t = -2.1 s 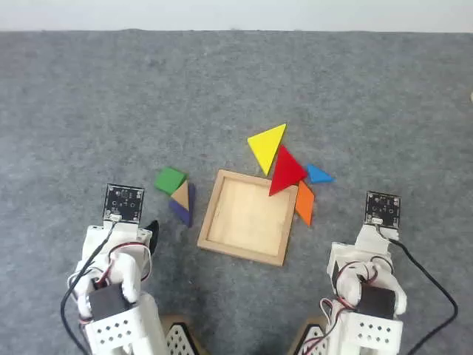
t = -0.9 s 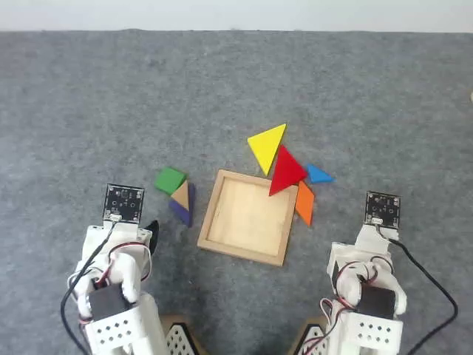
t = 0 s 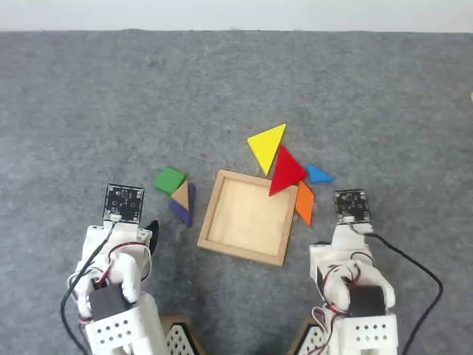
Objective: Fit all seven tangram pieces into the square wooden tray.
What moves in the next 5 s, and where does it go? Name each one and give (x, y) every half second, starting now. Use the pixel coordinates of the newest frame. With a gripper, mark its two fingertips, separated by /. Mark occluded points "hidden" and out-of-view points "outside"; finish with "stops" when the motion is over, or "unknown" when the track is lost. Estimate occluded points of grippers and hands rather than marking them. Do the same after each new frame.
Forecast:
large red triangle: (286, 172) (286, 172) (286, 172) (286, 172) (282, 177) (269, 200) (250, 209) (226, 212) (234, 212) (236, 212) (229, 213)
right gripper: (332, 241)/(325, 241) (358, 207)/(352, 207) (342, 188)/(331, 189) (316, 155)/(302, 158) (298, 167)/(281, 172) (282, 187)/(267, 194) (260, 198)/(245, 207) (226, 203)/(211, 214) (250, 202)/(235, 211) (274, 200)/(261, 207) (263, 205)/(252, 211)

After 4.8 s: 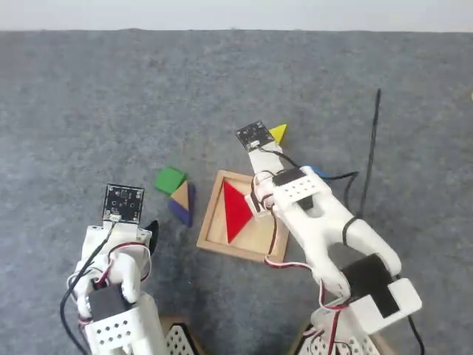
large red triangle: (236, 212) (221, 214) (222, 214) (229, 218) (234, 220) stops
large yellow triangle: (267, 146) (267, 146) (267, 146) (267, 146) (267, 146) hidden hidden (270, 145) (273, 143) (274, 139) (272, 138)
square wooden tray: (248, 217) (242, 221) (243, 221) (253, 221) (258, 221) stops
right gripper: (273, 199)/(261, 205) (259, 209)/(248, 216) (282, 204)/(272, 209) (294, 206)/(284, 211) (295, 196)/(284, 200) (282, 168)/(267, 170) (271, 146)/(253, 146) (272, 146)/(253, 145) (281, 143)/(262, 142) (282, 141)/(262, 138) (280, 138)/(256, 135)

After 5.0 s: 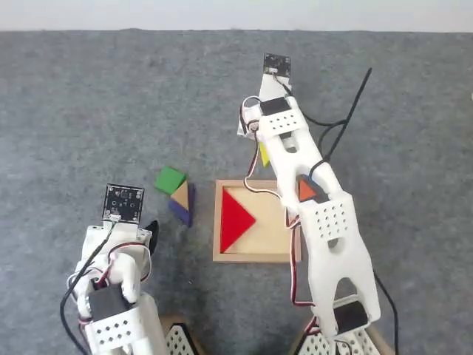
large yellow triangle: (272, 138) (272, 138) (272, 138) (273, 139) (277, 141) (286, 153) (296, 163) (301, 165) (302, 165) (276, 169) (277, 170)
square wooden tray: (258, 221) (258, 221) (258, 221) (258, 221) (257, 222) (256, 227) (255, 231) stops
small blue triangle: (319, 174) (319, 174) (319, 174) (319, 174) (319, 174) (319, 176) (320, 177) (323, 178) (324, 178) (325, 177) (328, 178)
orange parallelogram: (308, 201) (308, 201) (308, 201) (308, 201) (308, 201) (310, 202) (311, 204) (313, 206) stops
right gripper: (280, 138)/(256, 135) (282, 135)/(254, 128) (281, 136)/(255, 130) (282, 138)/(256, 132) (284, 140)/(260, 133) (291, 151)/(268, 146) (298, 160)/(276, 160) (302, 161)/(279, 165) (302, 160)/(281, 166) (296, 155)/(278, 162) (289, 159)/(270, 170)

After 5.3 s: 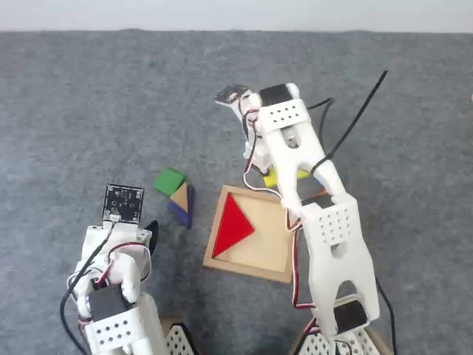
large yellow triangle: (278, 170) (278, 170) (281, 169) hidden (281, 167) hidden (281, 167) (281, 162) (281, 158) hidden (263, 174)
right gripper: (285, 161)/(266, 175) (279, 154)/(261, 167) (289, 169)/(270, 183) (292, 171)/(272, 186) (289, 168)/(268, 181) (286, 167)/(264, 181) (284, 166)/(264, 180) (285, 159)/(264, 173) (280, 158)/(259, 172) (260, 175)/(239, 190) (262, 162)/(240, 177)

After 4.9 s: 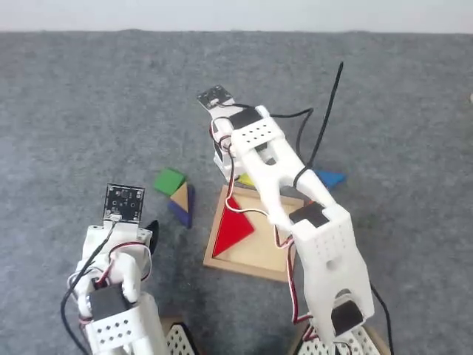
large yellow triangle: (263, 174) (264, 175) (265, 175) (268, 177) (268, 177) (270, 178) (271, 179) (284, 176) (289, 175) (290, 175) (293, 176)
right gripper: (262, 162)/(239, 176) (264, 164)/(241, 177) (266, 166)/(243, 178) (269, 168)/(246, 180) (269, 166)/(247, 178) (270, 174)/(248, 186) (271, 172)/(249, 184) (289, 159)/(267, 169) (285, 145)/(263, 154) (276, 156)/(256, 168) (297, 169)/(276, 180)

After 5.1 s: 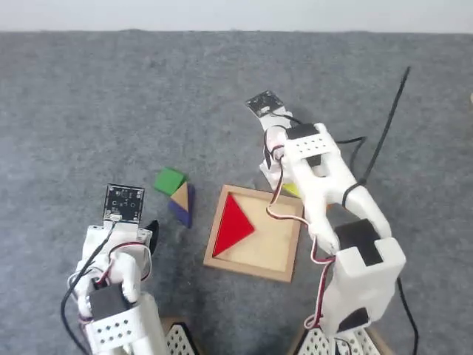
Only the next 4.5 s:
right gripper: (303, 172)/(281, 183) (293, 171)/(271, 183) (293, 166)/(270, 178) (292, 163)/(268, 177) (292, 168)/(270, 181) (293, 172)/(272, 186) (293, 176)/(273, 190) (296, 172)/(276, 186) stops

